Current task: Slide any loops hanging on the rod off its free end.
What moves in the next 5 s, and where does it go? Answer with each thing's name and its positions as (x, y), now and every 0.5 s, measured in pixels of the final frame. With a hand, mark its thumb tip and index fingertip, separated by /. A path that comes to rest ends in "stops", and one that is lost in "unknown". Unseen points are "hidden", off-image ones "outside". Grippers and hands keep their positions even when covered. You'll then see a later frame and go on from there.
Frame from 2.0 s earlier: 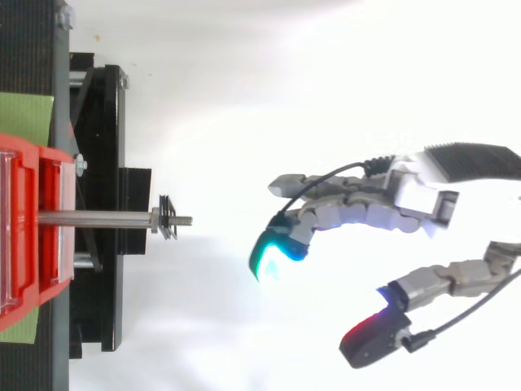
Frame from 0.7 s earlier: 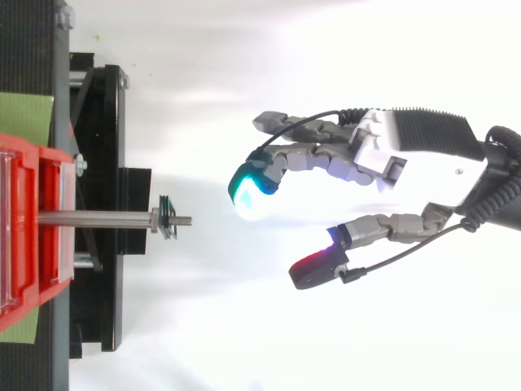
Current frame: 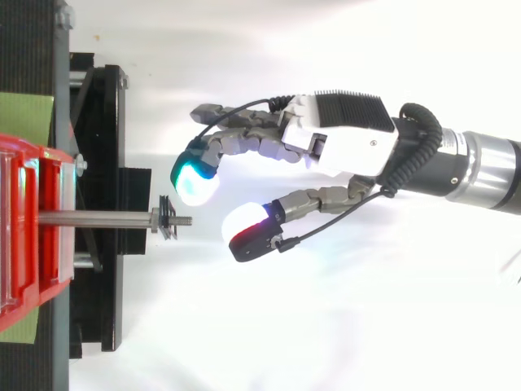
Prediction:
black rectangular loop: (164, 217) (164, 217) (164, 217) (164, 217) (164, 217) (164, 217) (168, 221) (174, 226) stops
robot hand with glowing fingertips: (227, 231)/(194, 199) (212, 231)/(173, 194) (193, 240)/(148, 200) (183, 244)/(135, 203) (186, 255)/(135, 213) (192, 264)/(144, 222) (190, 268)/(145, 225) (185, 272)/(138, 228) (183, 269)/(140, 226) (184, 262)/(148, 219) (182, 254)/(156, 217)

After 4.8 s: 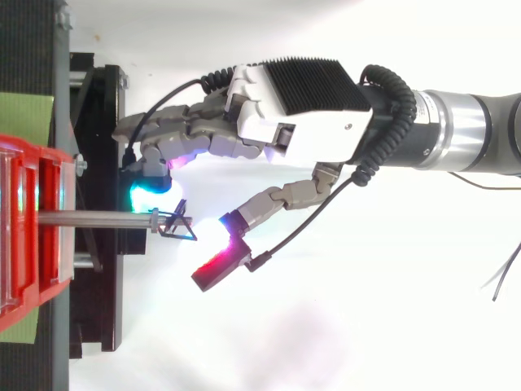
black rectangular loop: (177, 226) (176, 224) (175, 224) (175, 225) (178, 236) (193, 249) (220, 248) (243, 250) (249, 249) (247, 251) (263, 272)
black rectangular loop: (173, 218) (174, 218) (175, 219) (176, 222) (178, 232) (190, 245) (218, 243) (241, 245) (247, 246) (250, 246) (266, 267)
black rectangular loop: (177, 216) (178, 216) (179, 218) (181, 222) (182, 232) (193, 244) (222, 243) (246, 245) (252, 246) (255, 246) (271, 265)
robot hand with glowing fingertips: (184, 257)/(153, 215) (178, 249)/(160, 220) (175, 247)/(165, 223) (176, 250)/(168, 226) (183, 263)/(173, 242) (202, 279)/(191, 261) (227, 278)/(217, 257) (250, 282)/(240, 258) (257, 282)/(246, 262) (254, 279)/(249, 265) (263, 289)/(251, 268)

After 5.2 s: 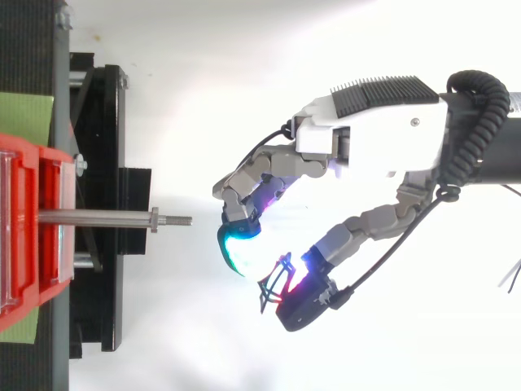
black rectangular loop: (275, 285) (244, 255) (247, 259) (249, 262) stops
black rectangular loop: (277, 280) (248, 253) (256, 257) (260, 260) (262, 261) (264, 261) (259, 260) (251, 259) (254, 260) (260, 262) (260, 263)
black rectangular loop: (280, 278) (252, 253) (260, 257) (263, 260) (265, 261) (266, 261) (262, 260) (255, 259) (258, 260) (263, 263) (263, 263)
robot hand with glowing fingertips: (271, 296)/(252, 270) (256, 283)/(251, 267) (267, 289)/(251, 269) (271, 290)/(252, 269) (273, 290)/(253, 269) (275, 291)/(254, 270) (267, 293)/(253, 270) (260, 288)/(248, 271) (263, 288)/(249, 271) (270, 291)/(250, 271) (272, 294)/(251, 272)

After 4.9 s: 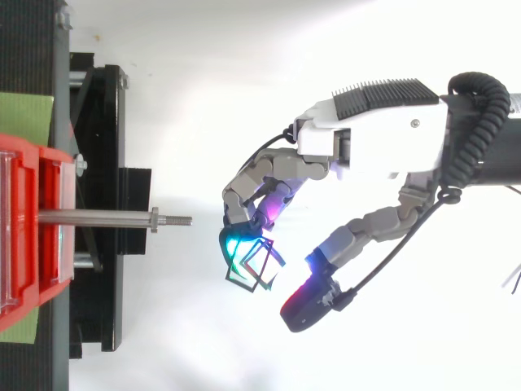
black rectangular loop: (249, 264) (247, 264) (251, 258) (251, 266) (254, 267) (257, 266) (255, 265) (251, 263) (257, 266) (277, 274) (265, 281)
black rectangular loop: (261, 263) (255, 261) (260, 257) (263, 263) (266, 265) (270, 265) (266, 263) (260, 260) (269, 265) (291, 274) (279, 285)
black rectangular loop: (265, 264) (258, 261) (264, 257) (265, 264) (268, 265) (273, 266) (269, 264) (263, 261) (270, 266) (292, 275) (287, 284)
robot hand with glowing fingertips: (274, 295)/(251, 272) (262, 289)/(250, 271) (270, 287)/(253, 266) (270, 294)/(252, 272) (274, 294)/(254, 274) (283, 294)/(256, 272) (277, 290)/(253, 271) (267, 286)/(250, 270) (278, 284)/(256, 270) (304, 296)/(274, 283) (298, 307)/(271, 294)

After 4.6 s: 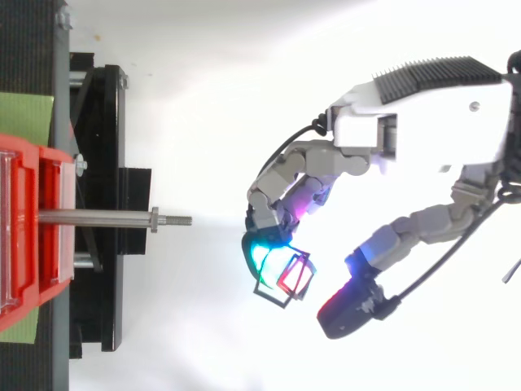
black rectangular loop: (282, 275) (261, 283) (240, 290) (232, 297) (234, 302) (224, 279) (200, 228) (190, 209) stops
black rectangular loop: (296, 276) (275, 287) (255, 298) (249, 306) (253, 311) (261, 304) (268, 298) (271, 298) (270, 279) (269, 275) (269, 275)
black rectangular loop: (297, 277) (284, 286) (271, 295) (268, 301) (271, 305) (282, 301) (290, 297) stops
robot hand with glowing fingertips: (309, 299)/(278, 287) (295, 309)/(269, 296) (282, 320)/(260, 305) (278, 327)/(258, 309) (282, 332)/(260, 309) (289, 327)/(273, 302) (295, 323)/(284, 297) (294, 319)/(286, 297) stops

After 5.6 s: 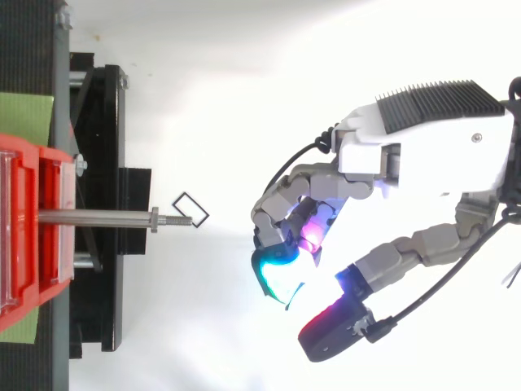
robot hand with glowing fingertips: (295, 318)/(287, 296) (291, 312)/(287, 295) (291, 311)/(287, 293) (289, 311)/(284, 292) (285, 320)/(279, 298) stops

